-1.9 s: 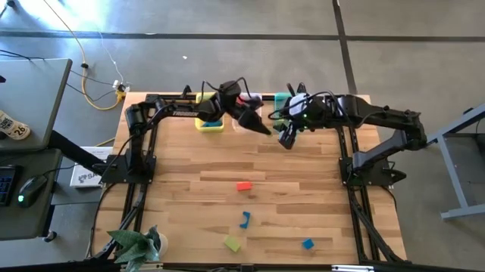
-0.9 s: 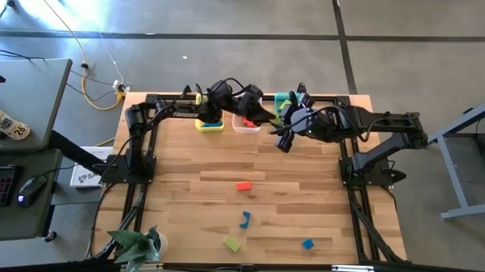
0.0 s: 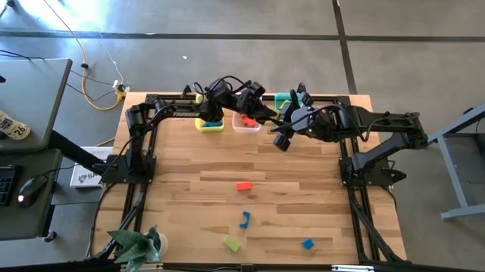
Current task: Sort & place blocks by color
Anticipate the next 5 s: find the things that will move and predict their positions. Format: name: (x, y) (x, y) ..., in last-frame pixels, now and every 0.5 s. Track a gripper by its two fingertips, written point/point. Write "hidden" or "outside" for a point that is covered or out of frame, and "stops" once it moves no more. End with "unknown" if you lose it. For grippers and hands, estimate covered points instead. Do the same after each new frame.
green arch block: (278, 117) (279, 116) (280, 115) (283, 114) (289, 112) stops
robot's left gripper: (280, 119)/(278, 116) (280, 119)/(278, 117) (279, 121)/(276, 118) (273, 116)/(270, 115) (273, 127)/(273, 127) (265, 136)/(268, 138) (257, 148)/(260, 153) (256, 157)/(259, 163) (254, 159)/(256, 166) (242, 163)/(246, 170) (237, 170)/(242, 177)
robot's right gripper: (272, 118)/(276, 113) (273, 118)/(276, 113) (276, 118)/(279, 113) (285, 102)/(289, 98) (293, 107)/(298, 105) (292, 115)/(296, 114) (290, 120)/(294, 119) (288, 120)/(295, 119) (283, 125)/(289, 124) (281, 145)/(285, 141) (285, 177)/(286, 171)

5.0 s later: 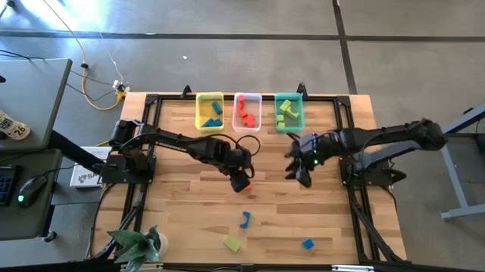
robot's left gripper: (237, 170)/(242, 177) (237, 171)/(240, 179) (237, 170)/(240, 178) (237, 170)/(240, 179) (237, 170)/(240, 179) (237, 170)/(240, 179) (237, 170)/(240, 179) (237, 170)/(240, 179) (237, 170)/(240, 179) (240, 173)/(242, 181) (256, 168)/(257, 172)
robot's right gripper: (285, 177)/(286, 171) (292, 194)/(293, 187) (295, 203)/(296, 194) (314, 226)/(315, 217) (318, 239)/(316, 229) (311, 246)/(309, 237) (310, 248)/(307, 239) (310, 249)/(306, 240) (308, 247)/(307, 241) (291, 232)/(292, 226) (281, 192)/(283, 187)

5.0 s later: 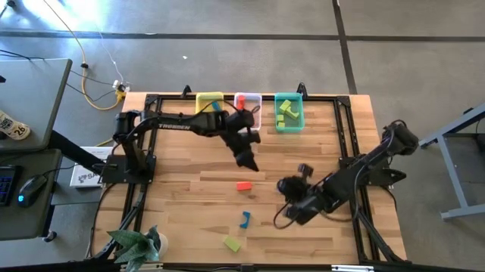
blue square block: hidden (284, 150) (283, 136) (282, 130) (282, 128) (282, 128) (283, 126) (274, 116) (259, 106) hidden hidden
robot's left gripper: (256, 168)/(257, 172) (275, 148)/(275, 148) (280, 136)/(280, 136) (281, 132)/(281, 132) (281, 131)/(281, 131) (282, 129)/(282, 130) (281, 127)/(281, 128) (278, 118)/(279, 119) (256, 105)/(259, 107) (228, 97)/(232, 99) (209, 106)/(213, 108)
robot's right gripper: (281, 192)/(283, 187) (284, 153)/(286, 147) (284, 138)/(286, 132) (279, 132)/(281, 127) (279, 133)/(280, 128) (277, 135)/(281, 124) (279, 133)/(284, 120) (284, 125)/(291, 113) (289, 125)/(295, 113) (291, 120)/(297, 108) (292, 116)/(298, 105)

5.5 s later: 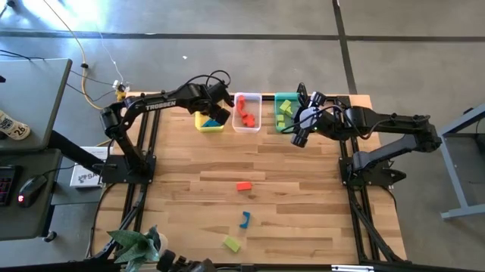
red rectangular block: (244, 186) (244, 186) (244, 186) (244, 186) (244, 186) (244, 186) (244, 186) (244, 186) (244, 186) (242, 170) (241, 127)
robot's left gripper: (208, 108)/(213, 111) (209, 117)/(214, 120) (208, 116)/(215, 121) (213, 121)/(220, 127) (211, 124)/(219, 129) (200, 148)/(207, 156) (199, 163)/(204, 173) (199, 168)/(203, 178) (200, 167)/(205, 177) (200, 167)/(205, 177) (207, 164)/(212, 174)
robot's right gripper: (290, 119)/(295, 108) (289, 120)/(294, 109) (284, 127)/(289, 115) (274, 140)/(277, 128) (261, 160)/(262, 148) (251, 182)/(250, 170) (245, 190)/(243, 179) (245, 194)/(243, 183) (244, 192)/(244, 187) (242, 180)/(242, 176) (238, 128)/(239, 124)

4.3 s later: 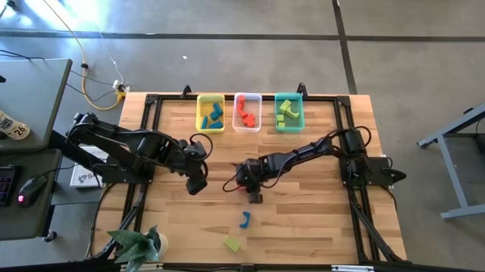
red rectangular block: (244, 185) (239, 139) (246, 106) (246, 112) (245, 118) (242, 125) stops
robot's left gripper: (200, 167)/(205, 177) (201, 166)/(207, 175) (213, 161)/(219, 170) (215, 161)/(221, 170) (215, 165)/(220, 174) (220, 180)/(222, 192) (233, 204)/(229, 216) (235, 225)/(229, 236) (232, 233)/(226, 244) stops
robot's right gripper: (244, 189)/(244, 185) (238, 147)/(239, 142) (242, 107)/(245, 105) (245, 117)/(248, 113) (245, 118)/(252, 112) (248, 109)/(256, 103) (250, 112)/(258, 107) (250, 118)/(259, 113) (252, 124)/(261, 118) (252, 126)/(261, 121) (254, 127)/(263, 122)

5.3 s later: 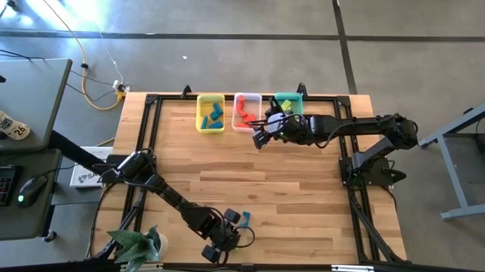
green rectangular block: (233, 244) (236, 235) (240, 220) (248, 198) (254, 179) (259, 163) (264, 147) (268, 141) (271, 136) (279, 120) (283, 114)
robot's left gripper: (233, 237)/(230, 242) (233, 233)/(231, 238) (239, 216)/(237, 222) (246, 195)/(245, 200) (249, 177)/(249, 182) (255, 160)/(256, 164) (262, 144)/(264, 149) (267, 136)/(269, 142) (267, 133)/(268, 139) (266, 129)/(267, 136) (263, 130)/(265, 136)
robot's right gripper: (254, 128)/(263, 122) (258, 125)/(267, 119) (259, 129)/(267, 123) (259, 130)/(266, 124) (264, 135)/(268, 129) (267, 140)/(270, 134) (269, 142)/(272, 135) (269, 141)/(272, 136) (270, 138)/(271, 137) (278, 125)/(279, 124) (284, 114)/(285, 112)

